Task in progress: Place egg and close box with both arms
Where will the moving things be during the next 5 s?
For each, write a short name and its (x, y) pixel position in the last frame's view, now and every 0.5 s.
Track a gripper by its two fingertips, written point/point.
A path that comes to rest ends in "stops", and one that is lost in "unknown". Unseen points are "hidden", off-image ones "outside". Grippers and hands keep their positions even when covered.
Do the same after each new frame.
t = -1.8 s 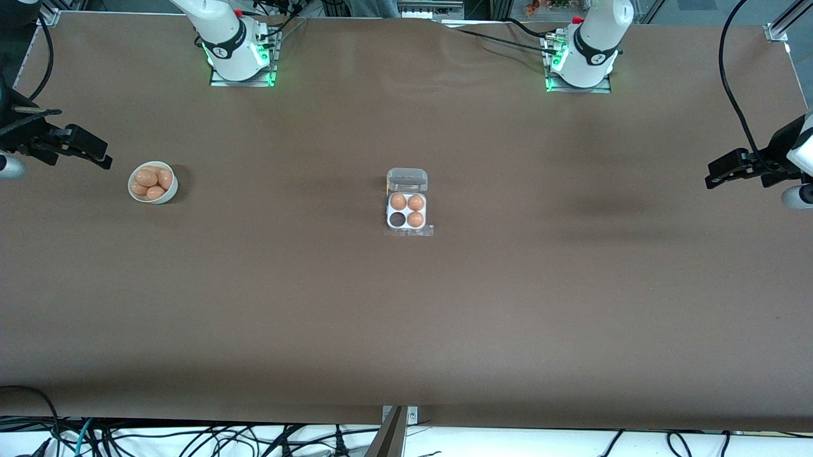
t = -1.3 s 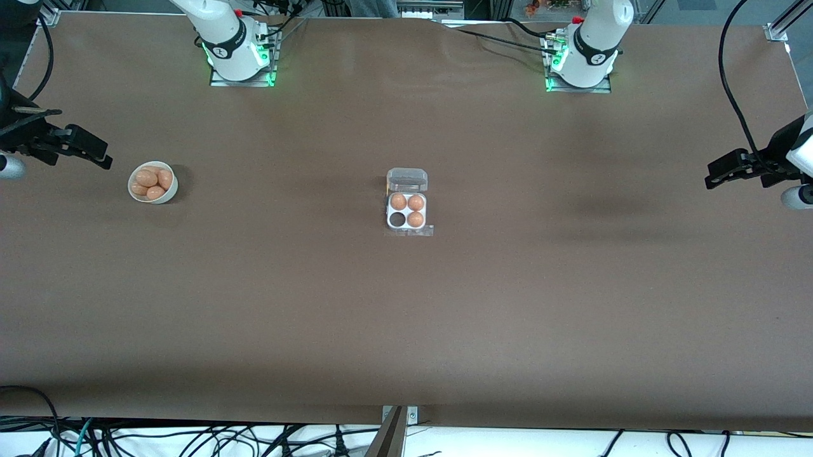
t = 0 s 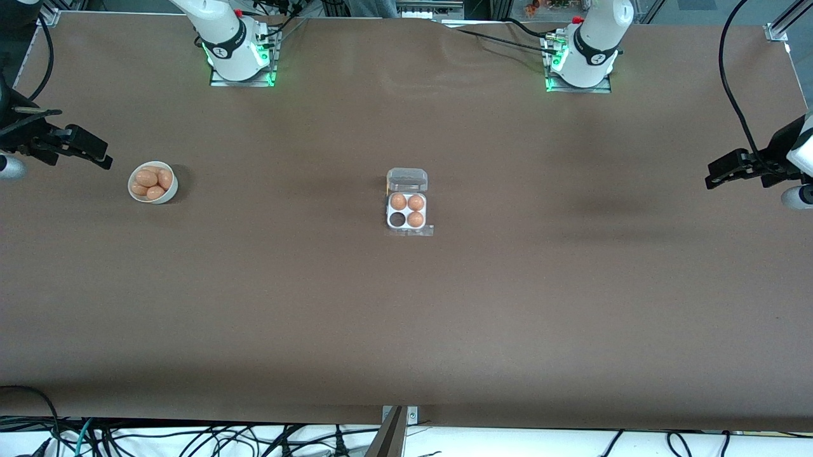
robot's right gripper: (59, 161)/(108, 165) (59, 161)/(108, 165) (61, 162)/(110, 166) (87, 176)/(132, 178) (103, 186)/(142, 192) (115, 186)/(150, 190) (126, 183)/(159, 185) (127, 182)/(160, 184) (131, 181)/(159, 183) (133, 178)/(159, 179) (139, 177)/(158, 179)

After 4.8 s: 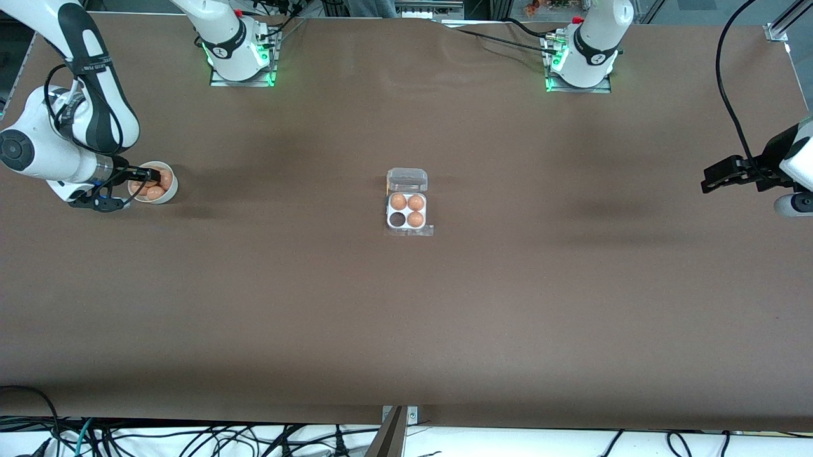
robot's right gripper: (137, 177)/(159, 179) (140, 177)/(157, 179) (140, 177)/(156, 178) (129, 179)/(146, 180) (153, 193)/(172, 193) (237, 212)/(256, 214) (325, 219)/(342, 225) (377, 216)/(393, 223) (391, 211)/(406, 218) stops

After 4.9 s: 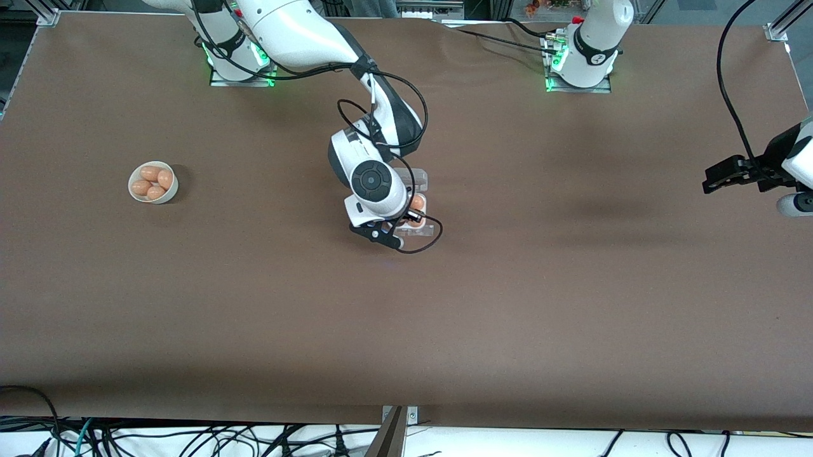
robot's left gripper: (707, 188)/(758, 186) (706, 188)/(757, 186) (701, 188)/(753, 187) (640, 174)/(690, 178) (579, 148)/(623, 155) (516, 140)/(539, 144) (476, 140)/(481, 141) (450, 138)/(453, 139) (423, 136)/(426, 137) (415, 144)/(418, 145) (408, 157)/(411, 157)
robot's right gripper: (391, 210)/(407, 216) (382, 210)/(413, 223) (360, 232)/(392, 247) (319, 241)/(352, 257) (269, 238)/(302, 252) (161, 223)/(202, 229) (72, 168)/(120, 174) (52, 151)/(102, 157) (57, 150)/(108, 155) stops

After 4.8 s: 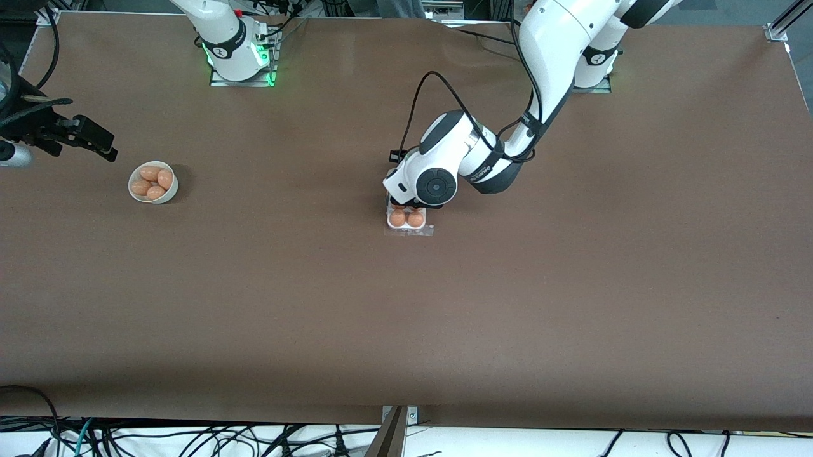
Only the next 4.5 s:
robot's left gripper: (410, 151)/(412, 152) (407, 171)/(410, 171) (412, 194)/(421, 194) (485, 259)/(523, 254) (548, 274)/(591, 265) (623, 264)/(672, 257) (698, 234)/(752, 227) (719, 205)/(769, 204) (717, 185)/(769, 186) (701, 168)/(752, 169)

